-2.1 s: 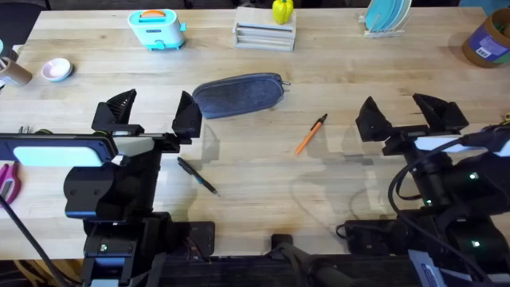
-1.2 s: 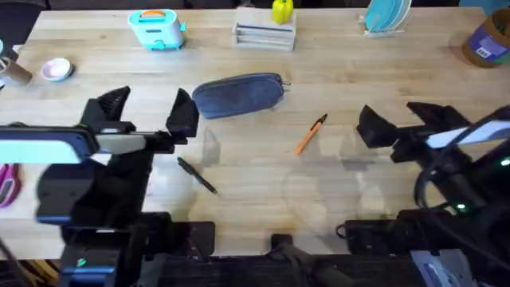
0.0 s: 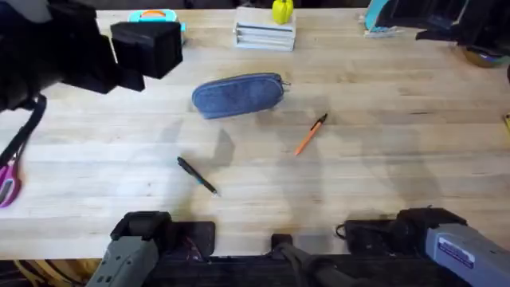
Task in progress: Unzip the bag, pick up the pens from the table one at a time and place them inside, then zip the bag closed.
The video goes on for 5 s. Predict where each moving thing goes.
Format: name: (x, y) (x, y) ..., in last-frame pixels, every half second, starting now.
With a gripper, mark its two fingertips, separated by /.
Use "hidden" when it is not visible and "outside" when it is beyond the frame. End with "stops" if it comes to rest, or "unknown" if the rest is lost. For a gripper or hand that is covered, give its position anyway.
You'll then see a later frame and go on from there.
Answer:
robot's left gripper: (97, 7)/(167, 24) (158, 32)/(201, 75) (177, 46)/(204, 91) (197, 71)/(207, 107) (203, 83)/(210, 112) (206, 80)/(213, 110) (211, 91)/(211, 94) stops
robot's right gripper: (382, 17)/(422, 31) (382, 19)/(421, 32) (381, 19)/(420, 33) (381, 19)/(420, 33) (382, 18)/(421, 32) (382, 18)/(421, 31) (382, 17)/(421, 31) (372, 22)/(409, 33) (312, 52)/(336, 46) (293, 64)/(310, 51) (291, 66)/(307, 54)

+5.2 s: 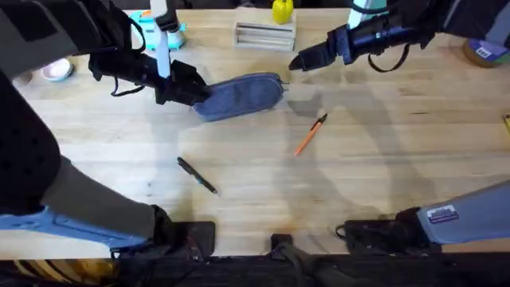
robot's right gripper: (290, 64)/(307, 56) (293, 63)/(308, 69) (287, 67)/(298, 77) (273, 73)/(284, 81) (266, 71)/(275, 81) (269, 67)/(276, 79) (272, 63)/(277, 77) (274, 57)/(279, 74) (298, 66)/(320, 68) (308, 63)/(337, 58) (299, 71)/(327, 67)

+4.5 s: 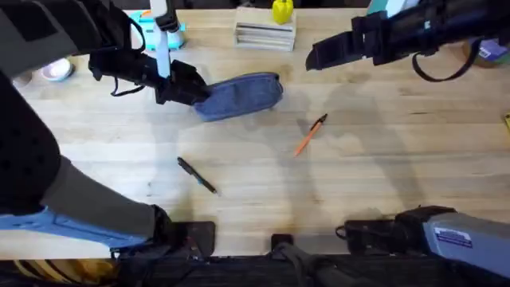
robot's right gripper: (308, 63)/(337, 58) (299, 71)/(327, 67) (279, 81)/(307, 76) (262, 86)/(289, 83) (258, 85)/(283, 82) (257, 87)/(280, 86) (258, 84)/(277, 83) (263, 84)/(272, 84) (267, 85)/(268, 85) (269, 71)/(269, 71) (258, 72)/(258, 72)

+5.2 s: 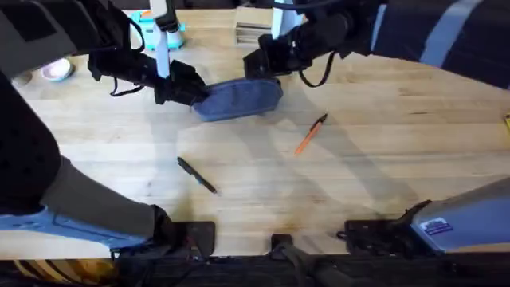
robot's left gripper: (210, 91)/(210, 92) (210, 92)/(210, 92) (210, 92)/(211, 92) (211, 92)/(211, 92) (209, 84)/(212, 99) (207, 79)/(214, 107) (165, 65)/(180, 96) (150, 59)/(169, 93) (150, 59)/(169, 93) (153, 58)/(169, 97) (153, 58)/(169, 98)
robot's right gripper: (249, 73)/(249, 73) (211, 77)/(211, 77) (197, 82)/(197, 82) (187, 80)/(211, 74) (234, 39)/(270, 20) (238, 46)/(271, 22) (235, 51)/(261, 16) (239, 53)/outside (238, 53)/(237, 53) (244, 72)/(244, 72) (241, 80)/(241, 79)

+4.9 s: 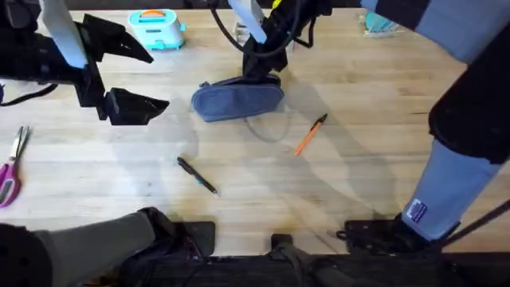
robot's right gripper: (241, 77)/(241, 76) (235, 93)/(235, 93) (233, 111)/(231, 84) (233, 112)/(231, 84) (242, 97)/(239, 60) (260, 71)/(258, 19) (306, 63)/(316, 11) (320, 66)/(349, 32) (326, 86)/(362, 73) (324, 103)/(361, 109) (309, 117)/(344, 129)

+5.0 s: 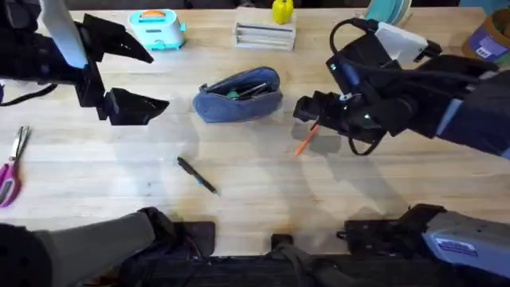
orange pen: (311, 135) (311, 135) (311, 135) (310, 135) (301, 105) (277, 68) hidden hidden hidden hidden hidden
robot's right gripper: (309, 117)/(344, 129) (299, 129)/(332, 143) (308, 132)/(328, 140) (317, 133)/(318, 134) (304, 98)/(304, 98) (271, 60)/(271, 60) (253, 83)/(253, 83) (247, 85)/(247, 85) (240, 92)/(240, 92) (240, 98)/(229, 61) (240, 92)/(233, 51)

